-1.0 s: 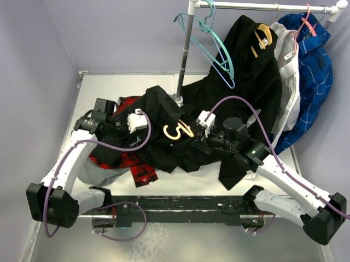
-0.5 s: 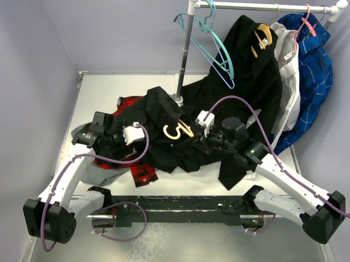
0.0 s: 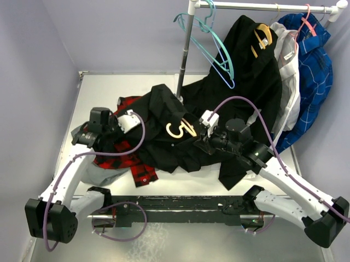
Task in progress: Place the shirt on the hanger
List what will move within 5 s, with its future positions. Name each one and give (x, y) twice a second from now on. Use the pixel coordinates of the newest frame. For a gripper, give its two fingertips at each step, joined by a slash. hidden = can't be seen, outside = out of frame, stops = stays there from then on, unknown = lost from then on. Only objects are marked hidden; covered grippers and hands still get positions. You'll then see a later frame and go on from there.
black button-up shirt: (165, 133) (167, 136) (171, 142) (179, 146) (182, 147) (182, 147) (182, 147) (182, 147) (184, 145) (188, 138) (192, 127)
pale yellow plastic hanger: (190, 128) (191, 128) (191, 129) (202, 125) (209, 124) (209, 125) (209, 125) (210, 126) (218, 126) (231, 117) (236, 101)
robot's left gripper: (116, 131)/(116, 131) (83, 116)/(83, 116) (69, 117)/(69, 117) (71, 103)/(87, 113) (149, 88)/(158, 108) (192, 111)/(199, 131) (193, 111)/(199, 127) (191, 127)/(191, 127) (185, 127)/(190, 147) (176, 97)/(186, 119) (147, 76)/(163, 97)
robot's right gripper: (194, 141)/(195, 140) (200, 142)/(201, 141) (206, 139)/(207, 137) (217, 135)/(219, 134) (222, 134)/(224, 134) (221, 138)/(223, 138) (220, 138)/(222, 137) (220, 138)/(223, 138) (227, 140)/(229, 140) (241, 134)/(244, 134) (246, 115)/(249, 115)

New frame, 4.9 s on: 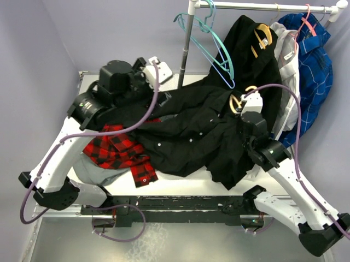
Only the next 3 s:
black button-up shirt: (191, 128) (198, 119) (213, 102) (221, 90) (224, 85) stops
pale yellow plastic hanger: (236, 104) (240, 83) (251, 52) (249, 28) (248, 25) (246, 27) (247, 29)
robot's left gripper: (150, 77)/(166, 98) (139, 78)/(155, 100) (135, 80)/(151, 101) (135, 82)/(151, 103) (137, 83)/(152, 104) (138, 84)/(153, 105) (127, 87)/(146, 103)
robot's right gripper: (243, 118)/(245, 118) (250, 97)/(252, 96) (263, 66)/(265, 65) (260, 43)/(263, 42) (261, 36)/(264, 35) (256, 42)/(260, 41) (269, 46)/(301, 45)

